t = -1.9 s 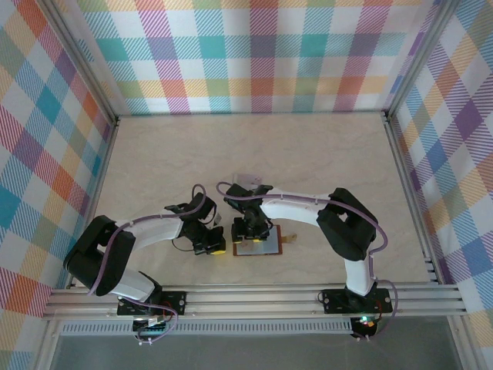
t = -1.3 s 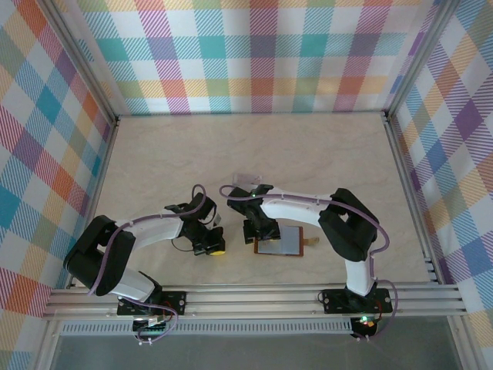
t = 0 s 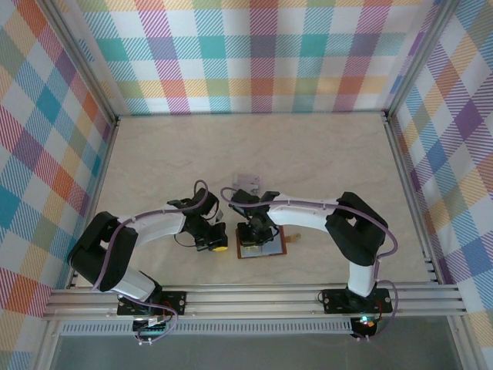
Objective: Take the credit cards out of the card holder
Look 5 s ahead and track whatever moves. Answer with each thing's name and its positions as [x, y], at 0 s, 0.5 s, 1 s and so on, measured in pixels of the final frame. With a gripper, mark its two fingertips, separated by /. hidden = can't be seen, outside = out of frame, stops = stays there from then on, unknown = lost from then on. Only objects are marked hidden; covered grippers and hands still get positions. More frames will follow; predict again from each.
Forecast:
brown leather card holder: [261, 241] [250, 243] [250, 242] [250, 242] stops
pale pink credit card: [250, 242] [240, 243] [240, 243] [239, 243] [238, 243] [236, 242] [235, 242] [236, 241] [240, 240] stops
robot's right gripper: [246, 241]/[247, 241] [236, 241]/[237, 241] [249, 237]/[255, 236] [260, 232]/[268, 230] [231, 233]/[238, 232] [253, 237]/[258, 237] [237, 232]/[241, 232] [237, 236]/[242, 237] [239, 230]/[244, 231] stops

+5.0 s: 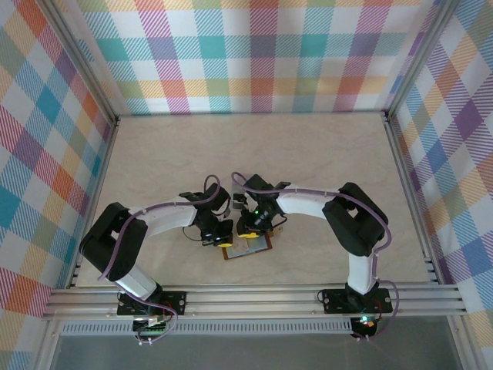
pale pink credit card: [240, 240] [243, 239] [246, 237] [248, 227] [249, 204] [250, 180] stops
robot's left gripper: [231, 244]/[232, 244] [231, 245]/[231, 245] [231, 245]/[231, 245] [228, 243]/[228, 243] [225, 228]/[225, 228] [215, 235]/[215, 235] [213, 237]/[213, 237] [212, 238]/[212, 238] [211, 237]/[211, 237] stops
robot's right gripper: [239, 232]/[245, 232] [237, 231]/[240, 232] [243, 231]/[243, 231] [257, 222]/[257, 222] [262, 200]/[263, 200] [256, 169]/[256, 168] [249, 166]/[249, 166] [250, 174]/[250, 172] [250, 168]/[251, 162] [250, 166]/[252, 159] [252, 167]/[255, 157]

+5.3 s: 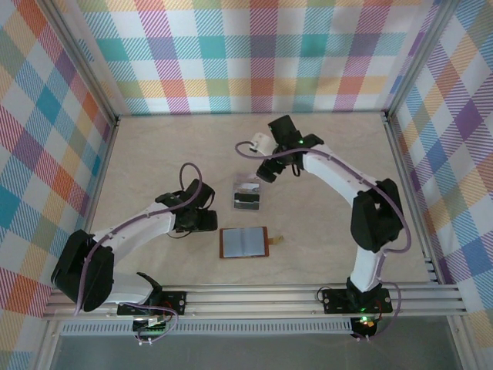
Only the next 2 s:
robot's left gripper: [191, 223]/[213, 223] [170, 195]/[196, 196] [153, 191]/[179, 189] [155, 183]/[181, 182] [158, 181]/[184, 181]
robot's right gripper: [264, 167]/[277, 145] [302, 187]/[326, 174] [321, 182]/[347, 178] [326, 176]/[352, 175] [326, 174]/[352, 173]

